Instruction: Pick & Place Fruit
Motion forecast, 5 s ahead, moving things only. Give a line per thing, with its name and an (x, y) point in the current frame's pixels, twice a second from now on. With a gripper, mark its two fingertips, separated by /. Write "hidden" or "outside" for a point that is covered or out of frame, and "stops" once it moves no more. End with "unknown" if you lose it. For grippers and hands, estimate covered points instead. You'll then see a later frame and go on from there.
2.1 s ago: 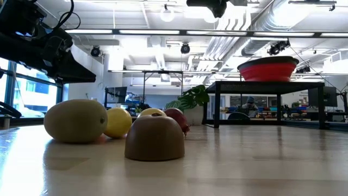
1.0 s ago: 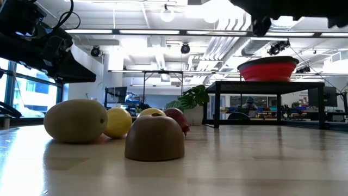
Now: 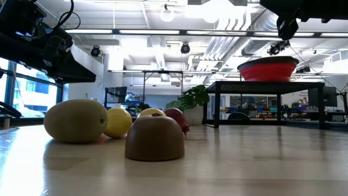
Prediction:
robot's left gripper: (94, 82)/(94, 79) (94, 82)/(94, 79) (94, 82)/(94, 79) (94, 82)/(94, 79) (94, 81)/(95, 78) (95, 80)/(96, 77) (99, 69)/(100, 65) (100, 62)/(100, 57) (116, 61)/(117, 59) (120, 63)/(122, 62) (121, 62)/(122, 60)
robot's right gripper: (260, 0)/(260, 0) (260, 5)/(260, 5) (260, 5)/(260, 5) (260, 5)/(260, 5) (260, 5)/(260, 5) (261, 3)/(261, 4) (258, 9)/(258, 9) (256, 6)/(256, 6) (255, 7)/(255, 7) stops

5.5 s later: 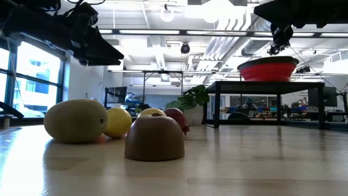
robot's left gripper: (121, 63)/(124, 57) (123, 63)/(124, 55) (135, 81)/(141, 74) (155, 95)/(162, 93) (162, 103)/(170, 103) (164, 107)/(172, 108) (165, 110)/(172, 111) (168, 113)/(174, 114) (168, 114)/(175, 115) (170, 120)/(177, 121) (169, 128)/(176, 130)
robot's right gripper: (254, 10)/(254, 10) (254, 10)/(254, 10) (254, 10)/(254, 10) (254, 12)/(254, 12) (254, 17)/(254, 17) (254, 17)/(254, 17) (253, 21)/(253, 21) stops

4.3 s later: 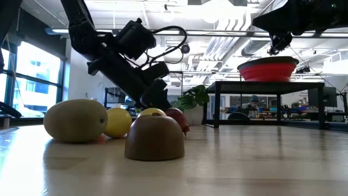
robot's left gripper: (169, 120)/(176, 121) (169, 127)/(175, 129) (169, 128)/(176, 130) (169, 128)/(176, 130) (169, 128)/(176, 130) (169, 128)/(176, 131) (169, 129)/(175, 130) (170, 129)/(174, 130) (170, 129)/(174, 130) (177, 121)/(181, 122) (209, 84)/(213, 80)

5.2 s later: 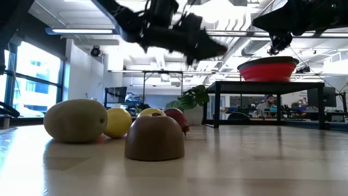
robot's left gripper: (224, 53)/(226, 48) outside outside (236, 1)/outside (236, 1)/outside (236, 7)/(235, 1) (234, 12)/(234, 6) (233, 15)/(233, 9) stops
robot's right gripper: (252, 22)/(252, 22) (249, 18)/(249, 18) (237, 8)/(235, 20) (228, 7)/(225, 20) (219, 3)/(217, 16) (218, 8)/(217, 19) (217, 11)/(217, 20) (217, 14)/(216, 21) (218, 14)/(218, 18) stops

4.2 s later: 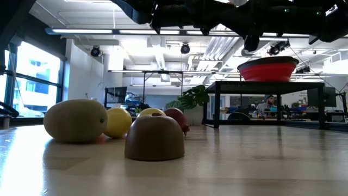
small red strawberry: hidden hidden hidden hidden (226, 8) (227, 8) (231, 8) (247, 8) (264, 9) hidden hidden
robot's left gripper: (233, 15)/(233, 9) (233, 15)/(233, 9) (233, 18)/(233, 12) (233, 22)/(233, 12) (234, 14)/(234, 2) (234, 14)/(234, 2) (234, 13)/(233, 1) outside outside outside outside
robot's right gripper: (218, 15)/(218, 18) (218, 17)/(218, 17) (218, 17)/(218, 17) (218, 17)/(218, 17) (218, 17)/(218, 17) (218, 17)/(218, 17) (218, 18)/(218, 19) (228, 11)/(228, 11) (251, 14)/(251, 14) (262, 31)/(262, 31) (258, 19)/(258, 19)

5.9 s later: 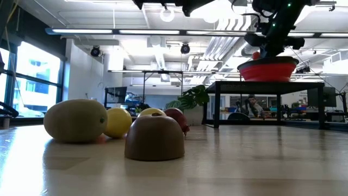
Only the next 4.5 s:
robot's left gripper: outside outside (213, 6)/outside (209, 16)/(212, 7) (207, 29)/(207, 27) (174, 30)/(174, 30) (147, 33)/(147, 33) (144, 28)/(144, 28) (145, 37)/(145, 37) (145, 37)/(145, 37)
robot's right gripper: (260, 64)/(261, 64) (259, 64)/(264, 64) (255, 45)/(260, 47) (256, 27)/(256, 27) (255, 23)/(255, 23) (252, 13)/(252, 13) (251, 14)/(251, 14) (250, 12)/(250, 12) (245, 17)/(245, 17) (245, 17)/(245, 17)

